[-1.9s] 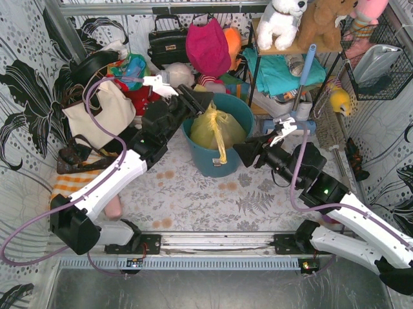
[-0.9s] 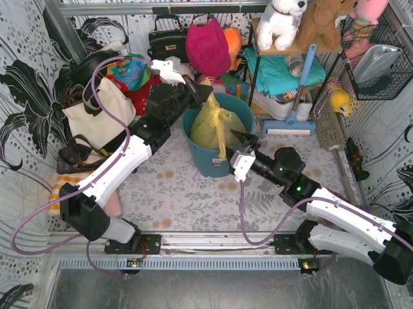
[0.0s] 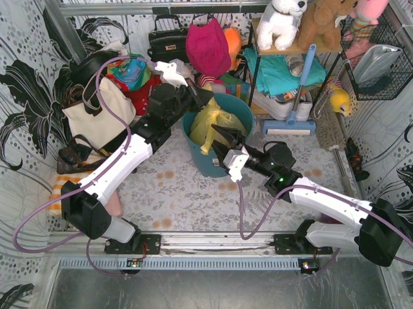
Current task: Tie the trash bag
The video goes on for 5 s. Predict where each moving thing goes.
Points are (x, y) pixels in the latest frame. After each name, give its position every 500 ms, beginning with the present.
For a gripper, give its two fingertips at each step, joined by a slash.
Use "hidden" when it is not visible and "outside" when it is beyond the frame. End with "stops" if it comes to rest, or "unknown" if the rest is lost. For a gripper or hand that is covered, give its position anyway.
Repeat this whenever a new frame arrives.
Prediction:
robot's left gripper: (212, 90)/(212, 90) (212, 90)/(212, 90) (215, 79)/(215, 79) (217, 73)/(217, 73) (210, 79)/(210, 79) (207, 74)/(207, 74) (215, 85)/(215, 85) (219, 94)/(219, 94) (220, 96)/(220, 96) (220, 92)/(220, 92) (220, 85)/(220, 85)
robot's right gripper: (206, 136)/(210, 127) (206, 122)/(206, 122) (211, 114)/(211, 114) (215, 128)/(215, 128) (216, 140)/(216, 140) (219, 146)/(219, 146) (227, 148)/(237, 132) (215, 149)/(222, 130) (204, 144)/(207, 133) (205, 133)/(205, 133) (214, 134)/(214, 134)

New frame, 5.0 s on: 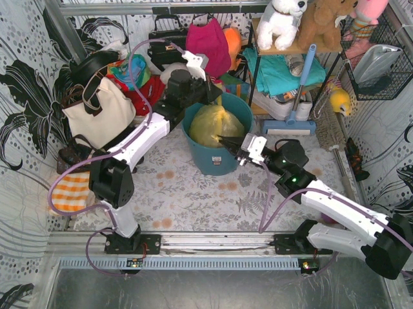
yellow trash bag: (216, 126) (215, 121) (218, 124) (216, 121) (217, 122) (216, 119) (216, 120) (217, 121) (218, 124) (215, 117) (216, 122)
robot's left gripper: (220, 88)/(220, 88) (220, 71)/(220, 71) (221, 87)/(221, 87) (220, 69)/(220, 69) (221, 79)/(221, 79) (225, 64)/(225, 64) (225, 74)/(225, 74) (235, 104)/(235, 104) (231, 109)/(231, 109) (201, 69)/(201, 69) (210, 89)/(216, 90)
robot's right gripper: (213, 137)/(213, 137) (213, 129)/(213, 129) (213, 143)/(213, 143) (214, 134)/(214, 134) (216, 130)/(216, 130) (214, 93)/(214, 93) (227, 80)/(227, 80) (230, 72)/(230, 72) (229, 75)/(229, 75) (229, 70)/(229, 70) (228, 87)/(231, 85)

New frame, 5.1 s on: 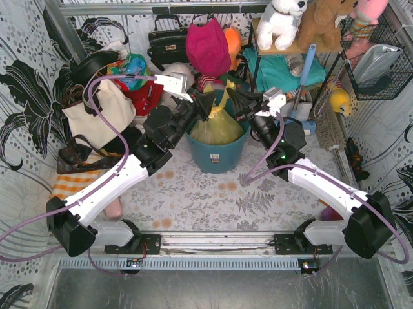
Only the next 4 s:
robot's left gripper: (211, 89)/(215, 90) (179, 69)/(198, 72) (134, 122)/(159, 114) (122, 153)/(143, 143) (123, 151)/(144, 144) (130, 147)/(151, 144) stops
robot's right gripper: (229, 87)/(230, 86) (234, 81)/(255, 69) (264, 106)/(294, 100) (290, 136)/(314, 137) (298, 153)/(320, 158) (287, 149)/(308, 151) stops

